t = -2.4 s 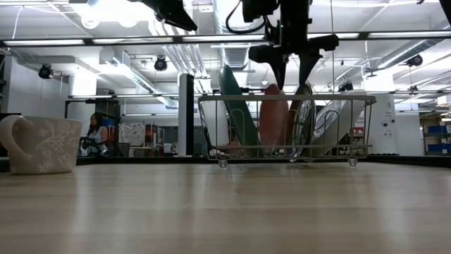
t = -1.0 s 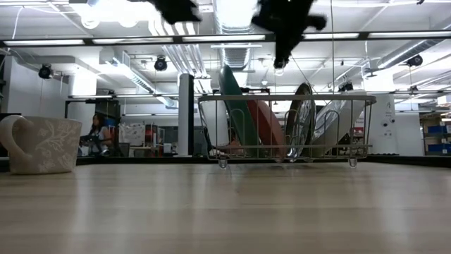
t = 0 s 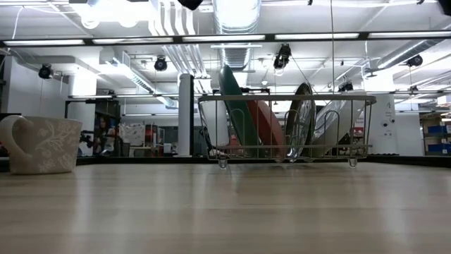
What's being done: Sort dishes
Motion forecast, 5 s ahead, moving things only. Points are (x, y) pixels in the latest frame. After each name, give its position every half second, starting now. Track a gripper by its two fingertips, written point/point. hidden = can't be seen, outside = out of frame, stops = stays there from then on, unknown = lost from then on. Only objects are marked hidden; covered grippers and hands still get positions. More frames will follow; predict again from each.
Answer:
red plate: hidden hidden hidden (423, 173) (400, 178) (375, 181) (386, 182) (374, 182) (351, 164) (353, 86) (321, 75)
left gripper: (191, 10)/(195, 8) (199, 18)/(203, 15) (208, 26)/(211, 22) (216, 34)/(220, 29) (233, 116)/(237, 110) (212, 145)/(218, 138) (221, 160)/(226, 153) (212, 173)/(219, 168) (212, 160)/(218, 154) (216, 119)/(222, 113) (201, 104)/(206, 99)
right gripper: outside outside outside (438, 127)/(450, 147) (405, 162)/(443, 174) (409, 140)/(448, 172) (425, 158)/(443, 177) (386, 157)/(404, 173) (311, 124)/(333, 139) (342, 73)/(350, 82) (318, 59)/(325, 63)

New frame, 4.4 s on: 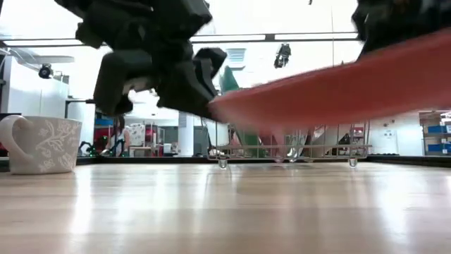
red plate: (359, 88) (327, 77) (295, 66) (280, 82) (286, 104) (288, 115) (288, 122) stops
left gripper: (219, 121)/(225, 116) (204, 107)/(210, 102) (189, 93)/(194, 89) (178, 97)/(183, 93) (180, 100)/(185, 96) (181, 99)/(186, 95) (184, 95)/(188, 91) (182, 79)/(186, 75) (157, 25)/(161, 22) (147, 20)/(150, 17) (152, 53)/(154, 50)
right gripper: (347, 76)/(354, 86) (323, 62)/(330, 67) (299, 48)/(305, 47) (283, 61)/(289, 58) (282, 79)/(290, 76) (279, 85)/(290, 82) (278, 75)/(289, 71) (278, 59)/(288, 54) outside (364, 28)/(369, 30) (367, 20)/(372, 24)

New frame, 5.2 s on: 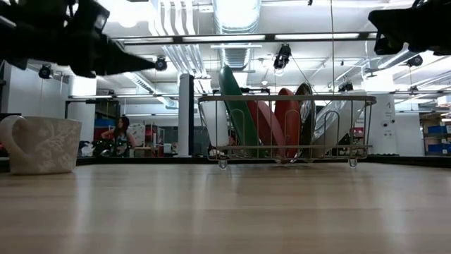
left gripper: (154, 67)/(156, 64) (142, 85)/(144, 82) (118, 104)/(124, 96) (113, 108)/(120, 99) stops
right gripper: (369, 16)/(373, 21) (369, 20)/(372, 24) (365, 25)/(367, 29) stops

